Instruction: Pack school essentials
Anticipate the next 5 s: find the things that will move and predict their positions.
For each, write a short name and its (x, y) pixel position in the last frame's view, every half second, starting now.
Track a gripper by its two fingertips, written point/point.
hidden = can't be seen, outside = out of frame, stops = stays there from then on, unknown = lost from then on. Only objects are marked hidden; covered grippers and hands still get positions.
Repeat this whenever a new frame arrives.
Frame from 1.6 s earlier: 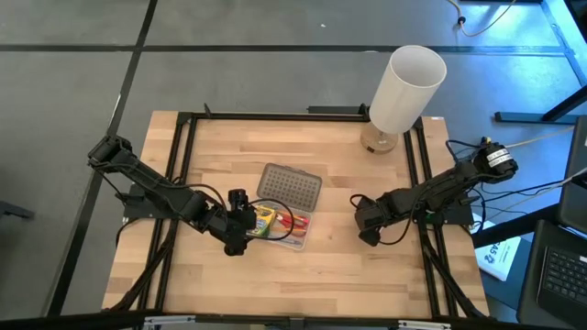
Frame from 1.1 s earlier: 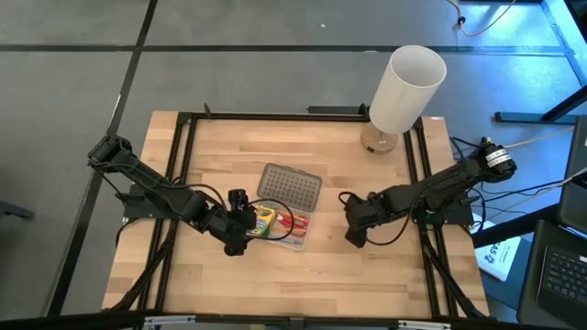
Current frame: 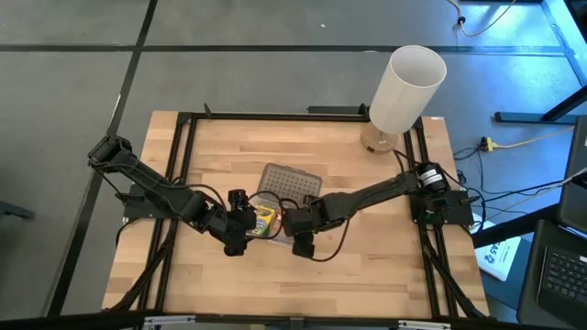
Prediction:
robot's left gripper: (255, 210)/(255, 236) (255, 210)/(255, 236) (255, 210)/(255, 236) (255, 210)/(255, 236) (255, 210)/(255, 236) (255, 210)/(255, 236) (256, 209)/(255, 235) (246, 196)/(252, 220) (242, 199)/(252, 218) stops
robot's right gripper: (297, 234)/(299, 225) (297, 236)/(299, 223) (293, 237)/(296, 219) (291, 238)/(295, 217) (292, 238)/(296, 214) (315, 238)/(320, 214) (324, 215)/(332, 192) (333, 199)/(343, 179) (335, 186)/(347, 168) (336, 186)/(347, 168) (331, 186)/(341, 168)

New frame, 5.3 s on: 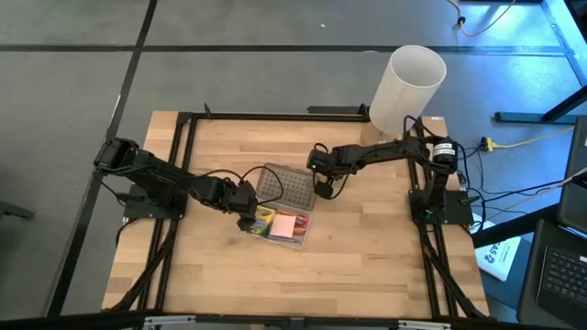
gray translucent pencil box: (282, 205) (280, 204) (278, 202) (277, 202) (271, 204) (271, 214) (271, 214) (267, 216) (265, 220) (260, 223) (258, 226)
pink sticky note pad: (283, 225) (282, 224) (282, 222) (282, 221) (277, 224) (271, 236) (270, 236) (266, 241) (263, 245) (261, 246) (259, 248)
yellow and green crayon box: (261, 221) (261, 221) (260, 220) (260, 220) (255, 224) (249, 230) (249, 230) (247, 233) (244, 235) (241, 236) (239, 237)
robot's left gripper: (239, 197)/(251, 215) (238, 198)/(249, 216) (237, 198)/(248, 216) (237, 197)/(247, 216) (240, 200)/(243, 222) (242, 203)/(239, 225) (241, 203)/(238, 225) (240, 201)/(237, 223) (238, 201)/(236, 223) (239, 193)/(238, 216) (239, 192)/(238, 217)
robot's right gripper: (322, 185)/(331, 167) (312, 183)/(319, 164) (311, 187)/(316, 167) (313, 177)/(319, 158) (315, 179)/(321, 160) (313, 183)/(317, 164) (306, 190)/(309, 170) (302, 198)/(302, 179) (299, 201)/(298, 180) (293, 205)/(290, 183) (289, 208)/(283, 186)

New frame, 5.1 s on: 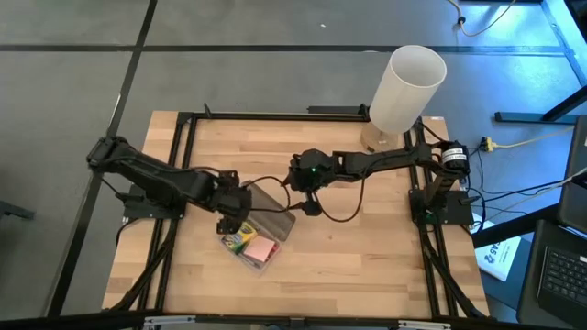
gray translucent pencil box: (258, 226) (256, 229) (255, 231) (255, 231) (255, 231) (256, 232) (257, 233) (258, 233) (258, 233) (258, 234) (261, 239)
pink sticky note pad: (259, 248) (257, 251) (256, 252) (256, 252) (256, 252) (255, 254) (254, 257) (253, 256) (253, 256) (254, 257) (258, 260)
yellow and green crayon box: (238, 237) (237, 238) (237, 238) (237, 238) (237, 238) (236, 239) (234, 242) (233, 242) (233, 242) (233, 243) (236, 249)
robot's left gripper: (239, 192)/(239, 217) (233, 176)/(236, 202) (248, 162)/(252, 188) (264, 168)/(261, 193) (261, 171)/(257, 196) (263, 170)/(258, 194) (261, 175)/(255, 199) (247, 178)/(244, 203) (225, 192)/(225, 217) (209, 203)/(210, 226) (218, 213)/(218, 235)
robot's right gripper: (288, 209)/(282, 187) (283, 220)/(274, 196) (282, 221)/(272, 197) (282, 221)/(272, 197) (282, 221)/(272, 197) (282, 221)/(272, 197) (281, 218)/(272, 193) (294, 211)/(291, 189) (306, 210)/(305, 189) (301, 217)/(300, 196) (300, 223)/(299, 202)

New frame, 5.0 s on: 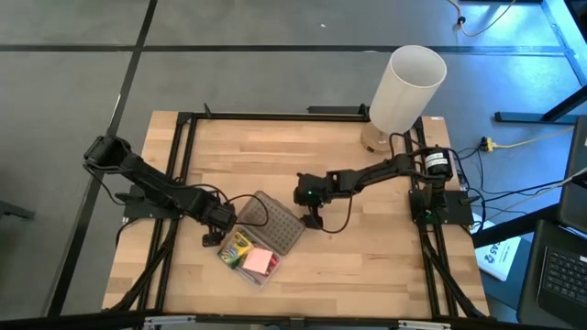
gray translucent pencil box: (261, 239) (260, 245) (260, 247) (255, 251) (249, 256) (247, 258) (248, 258) (248, 258) (248, 258) (252, 240) (255, 217)
pink sticky note pad: (258, 260) (257, 267) (256, 269) (251, 273) (245, 280) (243, 280) (243, 280) (243, 280) (243, 279) (248, 260) (254, 236)
yellow and green crayon box: (236, 249) (235, 255) (234, 257) (229, 261) (223, 267) (221, 268) (221, 268) (221, 268) (221, 266) (225, 250) (231, 227)
robot's left gripper: (218, 213)/(218, 235) (221, 215)/(222, 237) (221, 215)/(222, 237) (221, 215)/(222, 237) (223, 214)/(224, 236) (223, 213)/(224, 235) (219, 210)/(221, 232) (242, 207)/(239, 231) (251, 215)/(246, 237) (254, 195)/(252, 217) (254, 174)/(254, 196)
robot's right gripper: (300, 223)/(299, 202) (300, 229)/(298, 209) (307, 234)/(302, 213) (301, 241)/(295, 221) (293, 247)/(284, 226) (293, 247)/(285, 226) (296, 240)/(292, 218) (300, 240)/(297, 219) (303, 239)/(300, 218) stops

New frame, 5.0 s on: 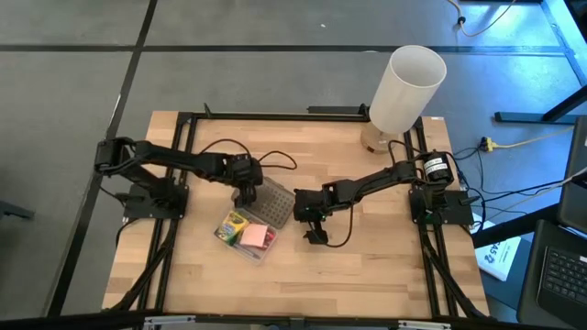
gray translucent pencil box: (255, 217) (255, 217) (255, 217) (255, 217) (253, 216) (247, 222) (240, 228) (235, 231) (233, 232) (237, 229) (236, 224)
pink sticky note pad: (254, 236) (254, 236) (254, 236) (254, 236) (251, 235) (242, 241) (235, 248) (231, 251) (231, 252) (232, 248) (230, 240)
yellow and green crayon box: (231, 227) (231, 227) (231, 227) (231, 227) (229, 225) (222, 230) (215, 236) (212, 239) (212, 238) (219, 228) (223, 217)
robot's left gripper: (254, 174)/(254, 196) (244, 178)/(244, 201) (212, 192)/(215, 214) (211, 200)/(215, 221) (211, 202)/(216, 222) (210, 203)/(215, 223) (209, 203)/(215, 222) (209, 202)/(216, 221) (212, 200)/(219, 219) (227, 193)/(234, 212) (239, 180)/(244, 201)
robot's right gripper: (304, 236)/(302, 216) (301, 225)/(304, 206) (302, 203)/(304, 199) (302, 200)/(302, 200) (298, 199)/(298, 199) (288, 205)/(288, 205) (280, 213)/(280, 213) (270, 217)/(270, 217) (263, 219)/(263, 219) stops

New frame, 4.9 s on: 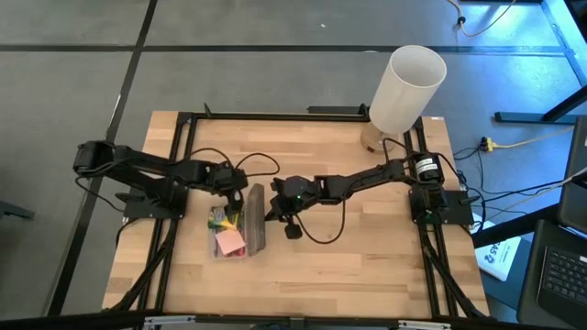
gray translucent pencil box: (237, 225) (234, 224) (230, 224) (226, 225) (226, 225) (239, 219) (253, 208) (260, 201) stops
robot's left gripper: (239, 182)/(244, 203) (229, 163)/(234, 186) (220, 150)/(226, 175) (217, 178)/(220, 202) (217, 199)/(218, 222) (229, 194)/(231, 216) (256, 178)/(256, 201) (252, 168)/(251, 192) (252, 169)/(251, 194) (249, 164)/(251, 181) (230, 160)/(231, 164)
robot's right gripper: (264, 221)/(264, 221) (261, 219)/(261, 219) (248, 218)/(248, 217) (249, 205)/(249, 205) (266, 193)/(266, 193) (285, 180)/(285, 180) (295, 181)/(295, 180) (300, 169)/(300, 169) (313, 159)/(313, 159) (332, 152)/(332, 152) (355, 159)/(355, 159)

